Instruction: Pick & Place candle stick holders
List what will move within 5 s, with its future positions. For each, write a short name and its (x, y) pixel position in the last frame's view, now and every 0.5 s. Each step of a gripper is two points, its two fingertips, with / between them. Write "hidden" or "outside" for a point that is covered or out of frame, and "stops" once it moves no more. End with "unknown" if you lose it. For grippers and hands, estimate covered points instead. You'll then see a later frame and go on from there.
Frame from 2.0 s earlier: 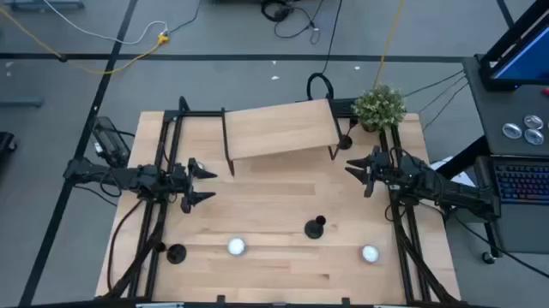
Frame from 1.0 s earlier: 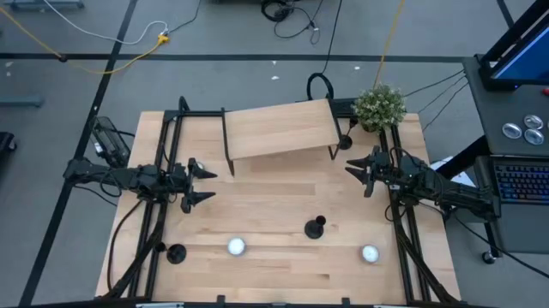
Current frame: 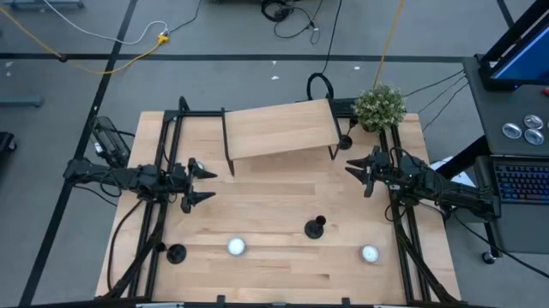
robot's left gripper: (218, 177)/(216, 195) (218, 177)/(216, 194) (217, 176)/(216, 193) (206, 155)/(202, 169) (204, 151)/(208, 166) (187, 156)/(196, 170) (187, 156)/(196, 170) (181, 152)/(196, 167) (187, 153)/(203, 167) (183, 167)/(201, 175) (184, 167)/(204, 168)

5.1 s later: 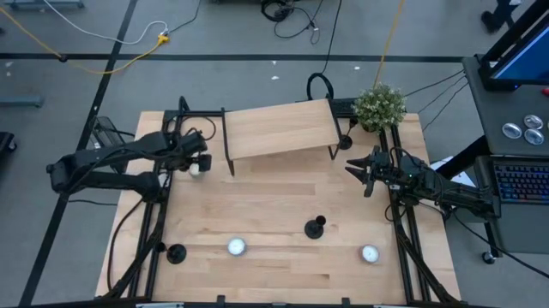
green candle in glass: (196, 170) (196, 170) (196, 170) (194, 170) (193, 170) (193, 170) (193, 170) (194, 170) (192, 167) (189, 163) (183, 144)
robot's left gripper: (183, 167)/(203, 167) (182, 166)/(202, 165) (182, 169)/(201, 166) (182, 173)/(201, 170) (180, 172)/(200, 168) (181, 172)/(200, 168) (181, 174)/(201, 171) (186, 173)/(203, 170) (187, 173)/(202, 171) (181, 166)/(197, 165) (178, 144)/(194, 143)

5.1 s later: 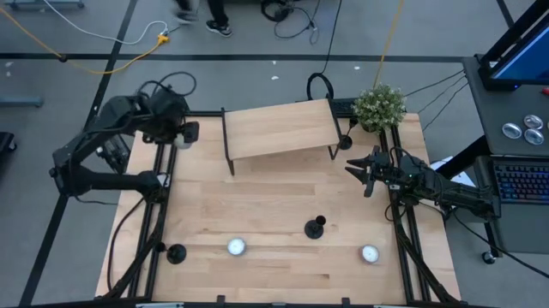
green candle in glass: (182, 140) (204, 135) (225, 127) (235, 121) stops
robot's left gripper: (180, 140)/(196, 139) (203, 132)/(219, 135) (225, 121)/(240, 128) (232, 115)/(246, 124) (230, 117)/(244, 125) (231, 116)/(245, 123) (232, 120)/(246, 127) (230, 119)/(247, 127) (230, 121)/(247, 128) (229, 121)/(246, 127) (223, 112)/(240, 117)

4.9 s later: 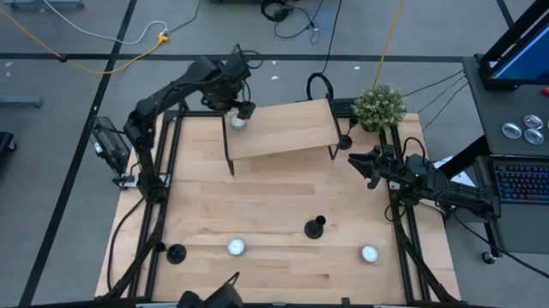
robot's left gripper: (225, 114)/(242, 119) (214, 111)/(231, 117) (220, 138)/(229, 153) (225, 137)/(235, 157) (252, 169)/(257, 189) (240, 181)/(243, 198) (226, 180)/(231, 197) (223, 179)/(227, 197) (219, 179)/(222, 197) stops
robot's right gripper: (349, 159)/(349, 155) (349, 159)/(349, 155) (349, 159)/(349, 155) (349, 159)/(349, 155) (357, 163)/(355, 158) (353, 157)/(352, 151) (348, 167)/(348, 161) (347, 197)/(348, 190) (365, 229)/(368, 223) (376, 243)/(381, 238) (377, 255)/(384, 248)

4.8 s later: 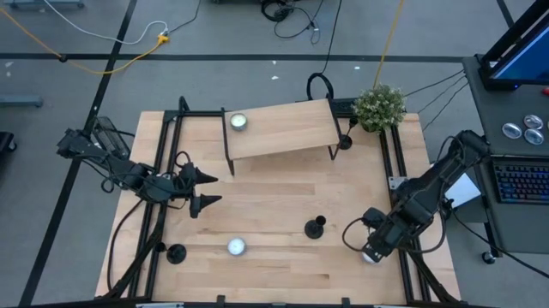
purple candle in glass: (370, 254) (370, 254) (370, 254) (370, 254) (370, 254) (370, 254) (369, 255) (366, 245) (352, 217) (329, 192) (308, 187)
robot's left gripper: (219, 180)/(222, 198) (219, 180)/(222, 198) (219, 181)/(223, 197) (219, 181)/(223, 197) (219, 181)/(223, 197) (219, 181)/(223, 197) (222, 179)/(224, 194) (224, 178)/(225, 194) (233, 178)/(233, 196) (249, 175)/(252, 195) (267, 180)/(269, 202)
robot's right gripper: (378, 249)/(383, 244) (376, 253)/(385, 246) (375, 251)/(382, 245) (375, 250)/(380, 245) (373, 249)/(376, 246) (374, 247)/(374, 247) (374, 251)/(374, 251) (375, 241)/(375, 241) (359, 210)/(359, 210) (333, 181)/(333, 181) (308, 181)/(308, 181)

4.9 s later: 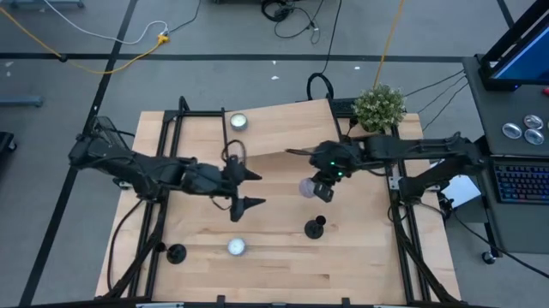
purple candle in glass: (309, 187) (304, 187) (299, 187) (294, 187) (294, 187) (293, 186) (293, 186) (293, 186) (293, 186) (313, 206) (319, 207)
robot's left gripper: (263, 178)/(267, 200) (280, 180)/(282, 201) (288, 175)/(291, 195) (291, 177)/(295, 197) (294, 179)/(298, 199) (295, 179)/(299, 198) (295, 181)/(299, 197) (295, 182)/(299, 197) (294, 180)/(298, 195) (292, 181)/(294, 190) (289, 179)/(291, 186)
robot's right gripper: (312, 181)/(312, 181) (299, 180)/(299, 180) (298, 180)/(298, 180) (297, 179)/(297, 179) (297, 179)/(297, 179) (297, 180)/(297, 180) (296, 180)/(296, 180) (296, 180)/(296, 180) (299, 180)/(299, 178) (301, 177)/(301, 177) (316, 181)/(317, 180)

